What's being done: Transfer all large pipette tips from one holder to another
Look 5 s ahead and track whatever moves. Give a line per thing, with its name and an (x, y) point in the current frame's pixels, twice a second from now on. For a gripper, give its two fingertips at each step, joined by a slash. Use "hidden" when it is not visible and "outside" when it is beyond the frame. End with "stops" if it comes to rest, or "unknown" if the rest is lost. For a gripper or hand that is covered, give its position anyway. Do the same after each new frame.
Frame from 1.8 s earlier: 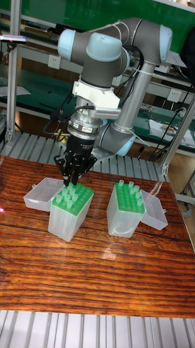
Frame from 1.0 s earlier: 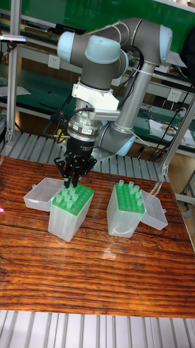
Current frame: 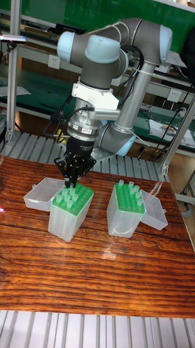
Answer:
translucent large pipette tip: (66, 201) (67, 198) (69, 195) (70, 191) (72, 185) (74, 180) (77, 174) (79, 169) (82, 163) (90, 156) (103, 152)
translucent large pipette tip: (68, 206) (68, 206) (68, 206) (69, 205) (69, 204) (69, 203) (68, 201) (68, 200) stops
clear lidded tip holder with green rack: (63, 207) (63, 207) (64, 206) (64, 206) (65, 204) (65, 203) (66, 202) stops
black two-finger gripper: (68, 187)/(73, 187) (69, 184)/(75, 183) (71, 181)/(76, 180) (72, 177)/(78, 176) (75, 170)/(81, 170) (77, 165)/(83, 164) (80, 159)/(86, 159) (82, 153)/(88, 153) (85, 147)/(91, 147) (92, 141)/(98, 140) (105, 135)/(111, 135)

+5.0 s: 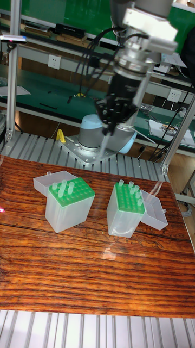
translucent large pipette tip: (103, 152) (120, 162) (137, 171) (140, 175) (140, 177) (140, 178) (140, 178) (140, 179) (140, 178) (140, 177) (139, 179)
black two-finger gripper: (105, 135)/(111, 135) (122, 145)/(128, 145) (138, 154)/(145, 155) (142, 158)/(148, 159) (142, 160)/(149, 161) (142, 162)/(149, 162) (143, 162)/(149, 163) (143, 163)/(149, 163) (143, 162)/(149, 162) (142, 162)/(149, 162) (142, 163)/(149, 164)

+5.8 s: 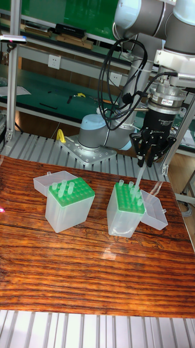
translucent large pipette tip: (138, 182) (134, 196) (130, 209) (129, 212) stops
black two-finger gripper: (140, 166)/(150, 167) (129, 166)/(138, 167) (118, 167)/(127, 167) (93, 172)/(102, 172) (76, 176)/(85, 177) (73, 181)/(82, 182) (71, 183)/(80, 183) (70, 183)/(79, 184) (69, 184)/(78, 185) (68, 185)/(77, 186) (67, 185)/(76, 186)

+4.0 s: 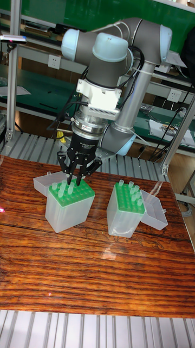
translucent large pipette tip: (67, 200) (67, 200) (67, 200) (67, 199) (67, 200) (68, 200) (69, 198) (70, 195) (71, 193) (71, 191) (73, 188)
black two-finger gripper: (69, 184)/(78, 185) (68, 185)/(77, 186) (67, 185)/(76, 186) (67, 186)/(76, 187) (68, 187)/(76, 187) (69, 187)/(76, 188) (70, 185)/(77, 186) (71, 182)/(78, 182) (72, 179)/(78, 180) (73, 177)/(79, 178) (75, 175)/(81, 176)

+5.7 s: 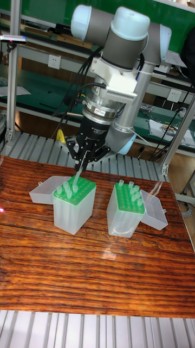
translucent large pipette tip: (75, 184) (79, 183) (84, 182) (90, 180) (95, 179) (98, 172) (104, 164) (112, 156) (125, 161) (134, 170) (139, 180)
clear lidded tip holder with green rack: (67, 202) (70, 203) (72, 204) (76, 204) (79, 205) stops
black two-finger gripper: (77, 171)/(83, 172) (82, 169)/(88, 170) (86, 168)/(92, 169) (92, 165)/(99, 166) (99, 161)/(105, 162) (102, 155)/(108, 156) (107, 148)/(114, 149) (116, 140)/(122, 141) (128, 144)/(135, 145) (136, 153)/(143, 154) (140, 162)/(147, 163)

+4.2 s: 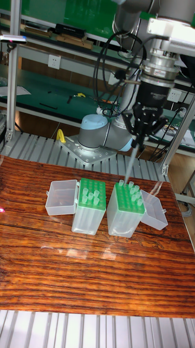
translucent large pipette tip: (131, 165) (136, 174) (141, 183) (142, 187) (142, 186) (138, 197) (134, 208) (131, 218) stops
black two-finger gripper: (134, 147)/(140, 148) (138, 157)/(144, 157) (142, 166)/(149, 167) (144, 170)/(151, 170) (144, 169)/(151, 170) (143, 170)/(150, 170) (143, 170)/(150, 171) (142, 171)/(150, 171) (135, 169)/(143, 170) (123, 172)/(130, 172) (102, 179)/(108, 179)

